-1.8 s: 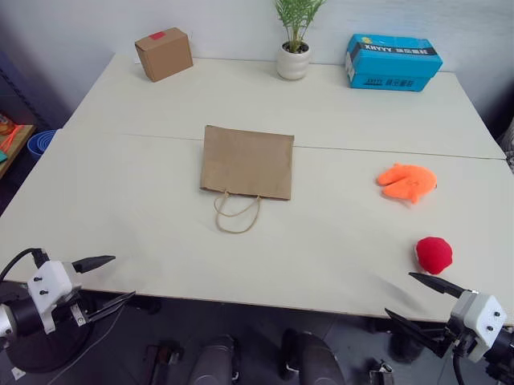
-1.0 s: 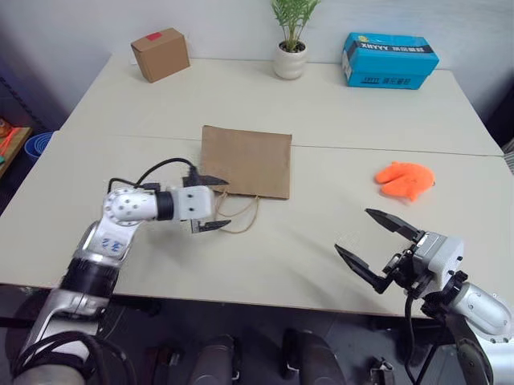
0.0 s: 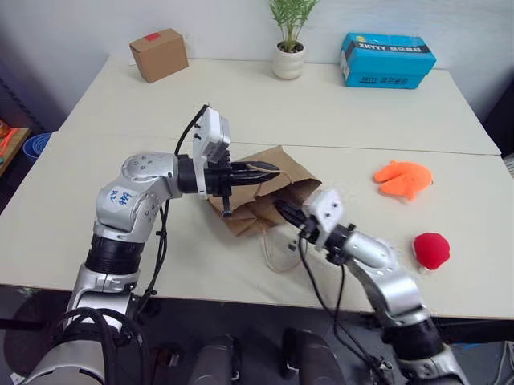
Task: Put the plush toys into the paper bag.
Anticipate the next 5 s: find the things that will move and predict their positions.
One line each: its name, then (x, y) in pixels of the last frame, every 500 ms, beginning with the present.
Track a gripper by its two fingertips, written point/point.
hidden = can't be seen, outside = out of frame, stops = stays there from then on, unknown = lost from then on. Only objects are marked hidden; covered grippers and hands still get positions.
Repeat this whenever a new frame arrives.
brown paper bag: (263, 192) (251, 200) (246, 198) (260, 202) (256, 205) (258, 205) (258, 205) (259, 207) (254, 209) stops
orange plush toy: (406, 180) (401, 178) (401, 178) (406, 180) (401, 177) (404, 172) (335, 198) (279, 209) (265, 216) stops
left gripper: (279, 168)/(279, 173) (286, 141)/(284, 145) (279, 128)/(279, 132) (280, 157)/(279, 162) (285, 164)/(284, 168) (286, 161)/(285, 166) (289, 160)/(289, 165) (299, 159)/(298, 164) (295, 160)/(294, 165) (274, 170)/(274, 175) (279, 173)/(279, 178)
right gripper: (275, 201)/(274, 205) (255, 214)/(254, 217) (254, 213)/(252, 218) (414, 225)/(377, 245) (430, 172)/(398, 187) (410, 171)/(404, 178) (346, 195)/(343, 204) (281, 201)/(275, 209) (277, 200)/(267, 224) (479, 240)/(441, 262) (459, 244)/(425, 260)

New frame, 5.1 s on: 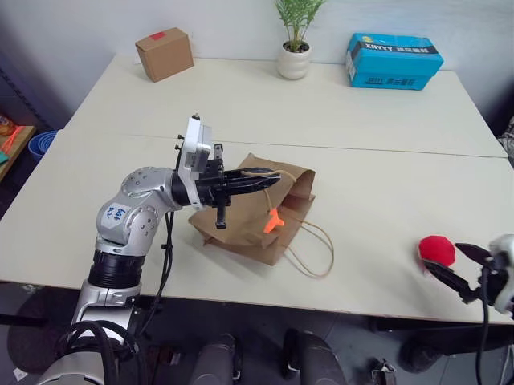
brown paper bag: (253, 210) (248, 210) (244, 209) (239, 211) (237, 213) (259, 192) (271, 176) (268, 171) (277, 178) (290, 189) (303, 201)
orange plush toy: (262, 217) (258, 217) (255, 217) (249, 218) (247, 219) (257, 205) (262, 185) (259, 179) hidden hidden hidden
red plush toy: (436, 254) (364, 231) (292, 207) (270, 210) (266, 214) (283, 189) (293, 168) (292, 162) hidden hidden hidden
left gripper: (280, 173)/(280, 178) (282, 171)/(282, 177) (284, 170)/(283, 175) (279, 169)/(278, 174) (278, 168)/(277, 173) (275, 139)/(274, 144) (266, 126)/(267, 137) (218, 132)/(226, 163) (216, 154)/(224, 182) (243, 168)/(249, 185) (270, 182)/(273, 189)
right gripper: (455, 245)/(422, 260) (374, 220)/(351, 235) (293, 196)/(281, 210) (291, 203)/(277, 224) (291, 229)/(284, 240) (323, 193)/(320, 197) (328, 143)/(326, 146) (356, 140)/(349, 161) (378, 169)/(359, 206) (391, 183)/(368, 224) (404, 198)/(377, 242)

